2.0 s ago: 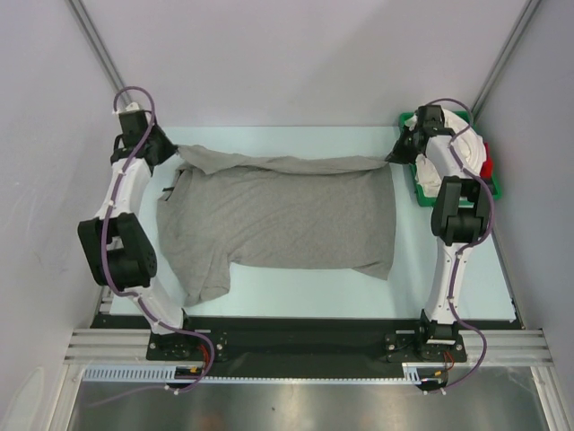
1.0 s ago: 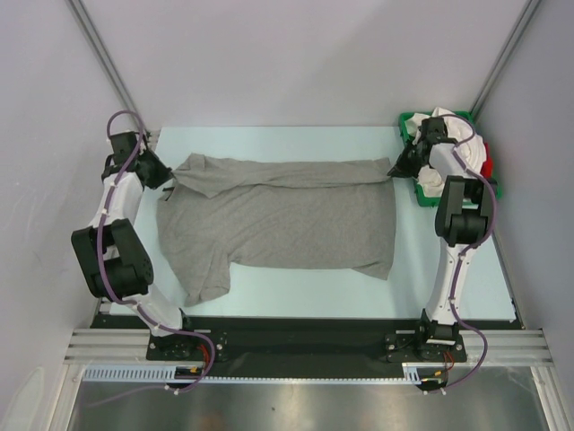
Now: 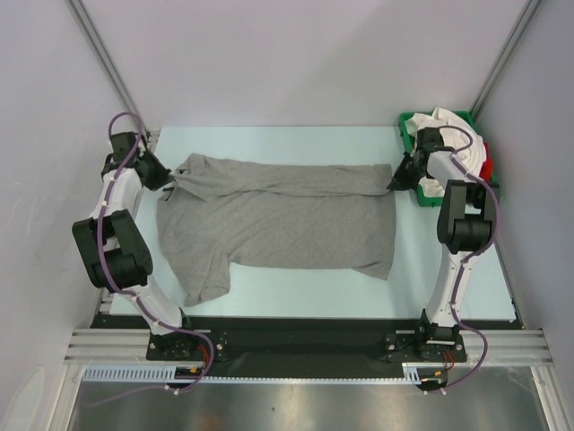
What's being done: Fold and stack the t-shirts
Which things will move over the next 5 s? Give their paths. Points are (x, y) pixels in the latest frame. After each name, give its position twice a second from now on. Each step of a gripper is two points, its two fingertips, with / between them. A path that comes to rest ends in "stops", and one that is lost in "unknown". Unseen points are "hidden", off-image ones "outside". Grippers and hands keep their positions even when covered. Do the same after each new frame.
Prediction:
robot's left gripper: (172, 179)/(172, 179) (176, 201)/(176, 201) (165, 184)/(178, 174) (185, 162)/(195, 157) (186, 161)/(196, 156) (191, 160)/(191, 160) (184, 155)/(184, 155) (187, 152)/(187, 152) (178, 156)/(178, 156) (176, 161)/(176, 161) (170, 164)/(170, 164)
robot's right gripper: (389, 189)/(389, 189) (388, 195)/(388, 195) (386, 182)/(394, 187) (370, 169)/(380, 174) (371, 169)/(381, 174) (373, 164)/(381, 169) (383, 165)/(396, 172) (384, 167)/(394, 171) (394, 168)/(394, 168) (398, 168)/(398, 168) (400, 169)/(400, 169)

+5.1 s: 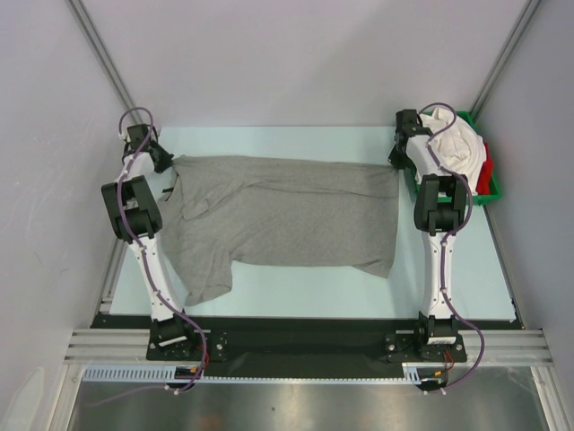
robot's left gripper: (171, 164)/(171, 164) (167, 166)/(173, 160) (150, 171)/(167, 157) (158, 202)/(176, 189) (157, 183)/(165, 177) (165, 175)/(172, 170) (169, 177)/(175, 172) (174, 178)/(176, 176) (165, 171)/(165, 171) (157, 170)/(157, 170) (146, 179)/(155, 171)
robot's right gripper: (400, 169)/(400, 169) (393, 166)/(401, 170) (383, 163)/(403, 171) (359, 138)/(383, 147) (342, 173)/(361, 179) (340, 165)/(358, 171) (336, 164)/(353, 170) (334, 162)/(351, 168) (333, 167)/(350, 173) stops

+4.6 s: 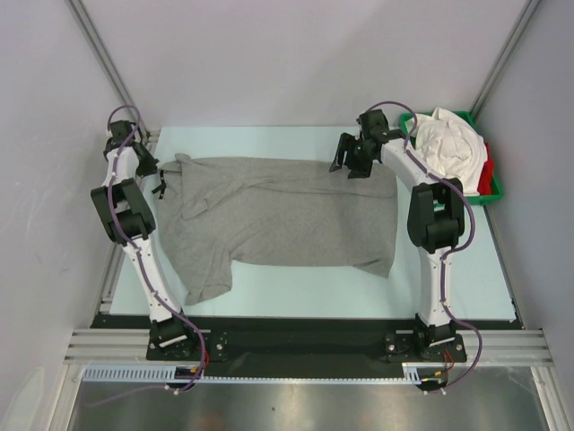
robot's left gripper: (155, 172)/(155, 172) (149, 176)/(159, 167) (172, 179)/(181, 172) (177, 215)/(187, 206) (181, 218)/(188, 212) (184, 216)/(190, 210) (185, 198)/(185, 198) (189, 160)/(189, 160) (196, 157)/(196, 157) (198, 157)/(198, 157) (199, 161)/(199, 161)
robot's right gripper: (331, 171)/(348, 177) (333, 170)/(350, 176) (333, 168)/(350, 175) (333, 186)/(350, 193) (330, 181)/(347, 187) (307, 187)/(324, 192) (279, 181)/(286, 184) (239, 196)/(240, 198) (216, 187)/(222, 191) (214, 191)/(222, 197) (221, 194)/(221, 194)

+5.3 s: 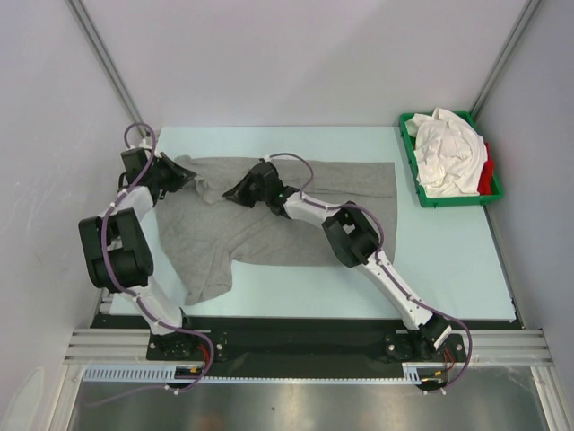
robot's left gripper: (194, 174)/(194, 174) (185, 193)/(185, 193) (182, 212)/(182, 212) (170, 222)/(184, 208) (171, 161)/(180, 153) (177, 165)/(185, 157) (178, 163)/(178, 163) (165, 156)/(165, 156) (160, 157)/(162, 154) (144, 174)/(157, 159) (164, 256)/(176, 240)
robot's right gripper: (226, 196)/(226, 196) (230, 191)/(230, 191) (234, 196)/(234, 196) (252, 202)/(259, 208) (317, 160)/(325, 167) (324, 172)/(331, 179) (327, 172)/(334, 179) (342, 172)/(350, 179) (364, 160)/(374, 166) (358, 180)/(375, 186) (334, 229)/(353, 233)

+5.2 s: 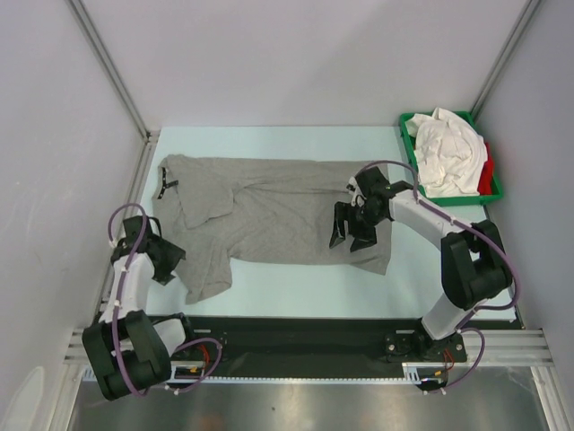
robot's left gripper: (173, 275)/(182, 260) (180, 288)/(189, 272) (175, 262)/(187, 253) (175, 260)/(187, 252) (178, 261)/(193, 251) (184, 262)/(197, 253) (183, 260)/(195, 251) (182, 261)/(195, 250) (186, 266)/(203, 252) (188, 273)/(203, 259) (187, 275)/(202, 261)
robot's right gripper: (331, 246)/(350, 249) (297, 258)/(314, 259) (227, 275)/(236, 273) (221, 278)/(229, 276) (246, 275)/(250, 274) (242, 269)/(247, 266) (233, 277)/(240, 273) (234, 274)/(235, 274) (242, 272)/(244, 271) (243, 271)/(250, 268) (230, 275)/(239, 272)

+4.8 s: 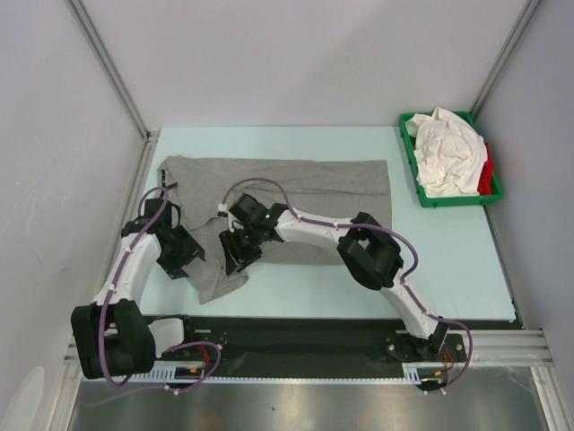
robot's left gripper: (188, 274)/(203, 261) (187, 275)/(202, 261) (186, 276)/(201, 262) (190, 288)/(204, 272) (166, 274)/(179, 258) (169, 267)/(176, 258) (157, 246)/(157, 246) (148, 261)/(156, 253) (170, 276)/(177, 267) (174, 267)/(183, 258) (188, 278)/(197, 269)
robot's right gripper: (229, 274)/(238, 270) (234, 275)/(235, 275) (240, 270)/(240, 270) (252, 266)/(254, 266) (248, 269)/(261, 266) (245, 274)/(256, 272) (252, 279)/(264, 277) (254, 281)/(265, 279) (244, 277)/(258, 277) (227, 275)/(233, 276) (242, 254)/(242, 254)

